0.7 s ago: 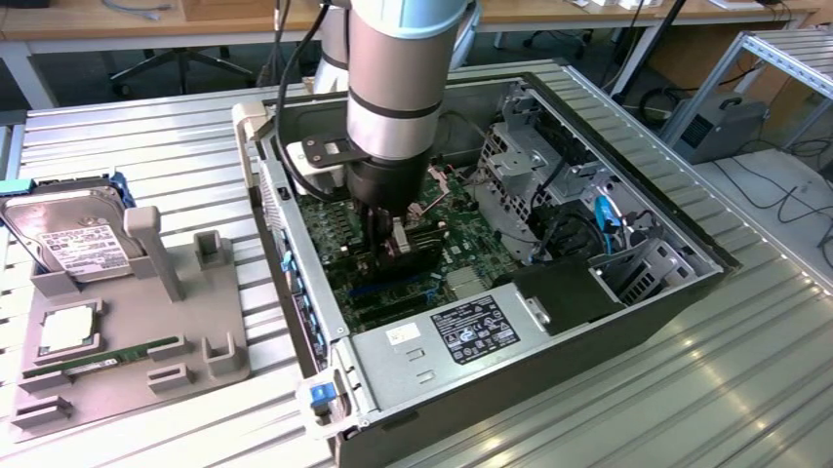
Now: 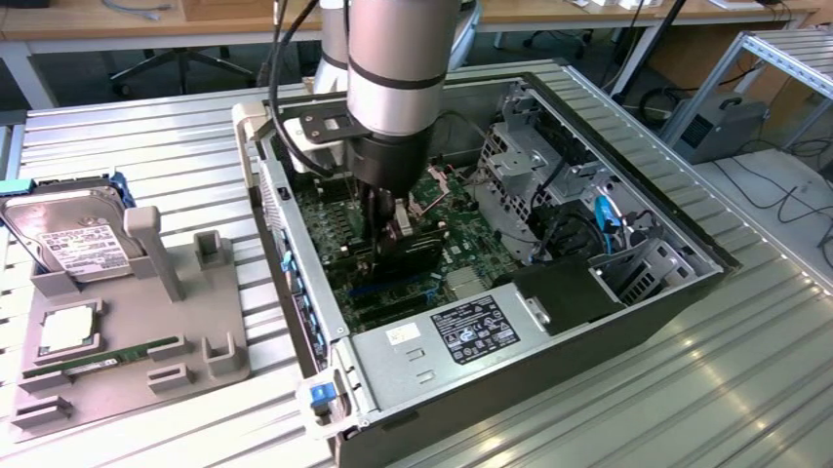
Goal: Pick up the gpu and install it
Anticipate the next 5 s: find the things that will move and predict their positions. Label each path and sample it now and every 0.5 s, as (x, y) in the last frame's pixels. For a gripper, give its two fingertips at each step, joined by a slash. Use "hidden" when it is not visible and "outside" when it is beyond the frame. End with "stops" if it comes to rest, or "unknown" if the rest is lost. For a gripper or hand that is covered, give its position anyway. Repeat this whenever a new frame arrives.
gripper: (371, 236)/(380, 257) (374, 236)/(381, 252) (384, 241)/(385, 242) (397, 238)/(397, 239) (397, 238)/(398, 238) (397, 238)/(397, 238) (378, 246)/(378, 247) (362, 252)/(362, 253) (358, 257)/(358, 257) (358, 258)/(358, 258) (360, 248)/(360, 248)

